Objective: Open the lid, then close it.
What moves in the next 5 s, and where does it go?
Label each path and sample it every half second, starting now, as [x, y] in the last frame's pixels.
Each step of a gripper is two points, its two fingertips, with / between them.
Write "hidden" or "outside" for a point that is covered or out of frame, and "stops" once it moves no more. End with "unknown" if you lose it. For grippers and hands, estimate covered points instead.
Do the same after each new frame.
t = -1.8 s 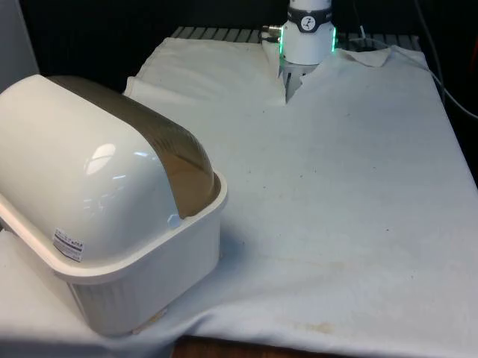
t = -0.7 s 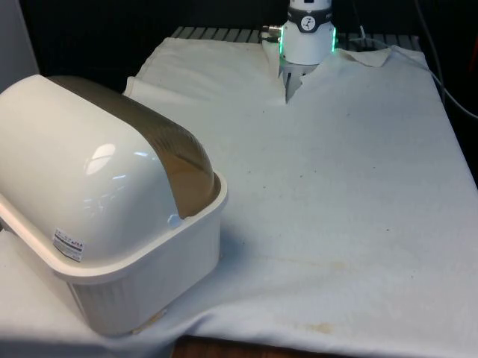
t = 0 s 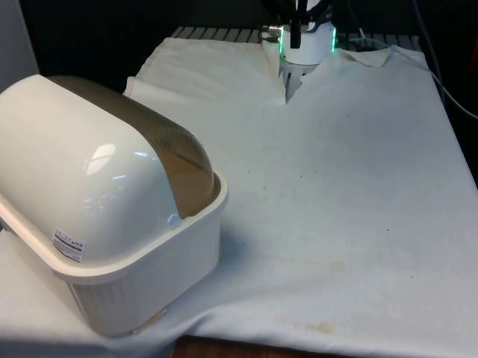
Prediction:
black robot gripper: [293, 47]/[298, 47] [278, 82]/[284, 82] [267, 110]/[272, 110] [261, 119]/[266, 120] [254, 120]/[259, 121] [245, 125]/[250, 126] [235, 137]/[240, 138] [220, 138]/[225, 139] [204, 135]/[209, 137] [193, 136]/[197, 137] [184, 138]/[188, 140]

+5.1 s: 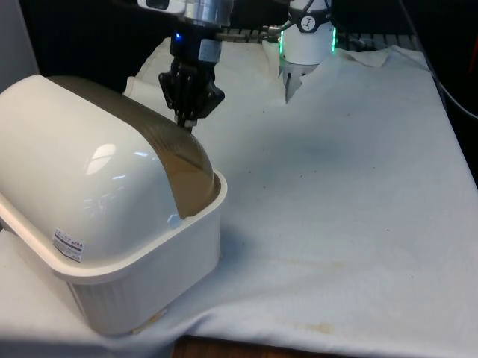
translucent brown lid: [140, 138] [140, 138] [139, 137] [137, 137] [134, 138] [132, 136] [136, 133] [130, 130] [125, 128] [123, 128] [120, 127]
black robot gripper: [182, 139]/[187, 140] [175, 137]/[180, 139] [168, 136]/[172, 138] [163, 135]/[167, 137] [159, 132]/[163, 134] [152, 122]/[156, 124] [145, 109]/[149, 111] [137, 98]/[140, 101] [128, 98]/[131, 101] [116, 85]/[119, 88] [103, 73]/[106, 76]

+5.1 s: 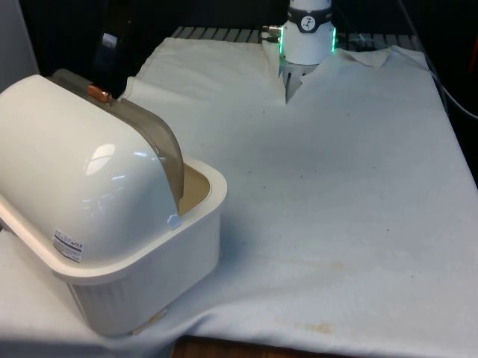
translucent brown lid: [119, 127] [118, 126] [116, 126] [115, 126] [113, 126] [117, 126] [123, 127] [130, 131] [135, 136] [139, 138] [140, 138]
black robot gripper: [101, 70]/[103, 73] [93, 68]/[94, 71] [84, 68]/[86, 71] [75, 78]/[76, 81] [75, 87]/[76, 90] [80, 92]/[81, 95] [88, 93]/[89, 96] [108, 95]/[108, 98] [130, 101]/[130, 104] [151, 101]/[151, 103] [173, 77]/[173, 80]

